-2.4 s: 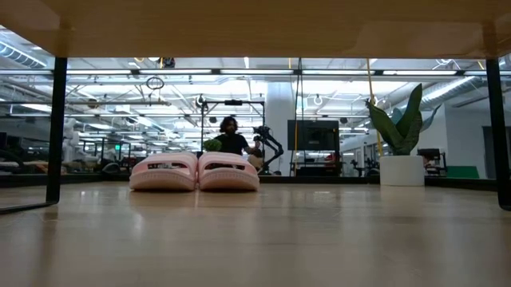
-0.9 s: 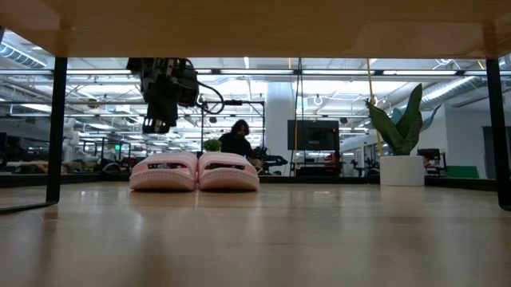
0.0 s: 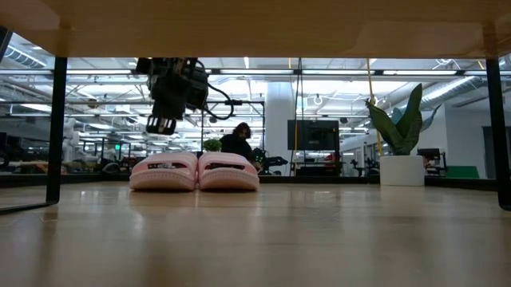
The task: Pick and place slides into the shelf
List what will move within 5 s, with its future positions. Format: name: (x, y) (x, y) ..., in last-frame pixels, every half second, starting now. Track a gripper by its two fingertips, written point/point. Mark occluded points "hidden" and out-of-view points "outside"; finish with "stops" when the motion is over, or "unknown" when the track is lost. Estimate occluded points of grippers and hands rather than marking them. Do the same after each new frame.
black robot gripper: (149, 131)/(169, 134) (138, 128)/(159, 133) (130, 116)/(147, 122) (129, 118)/(145, 120) (148, 117)/(164, 117) (140, 103)/(151, 103) (132, 89)/(139, 89) (127, 83)/(130, 83) (133, 108)/(137, 108) (136, 130)/(141, 130) (133, 137)/(137, 136)

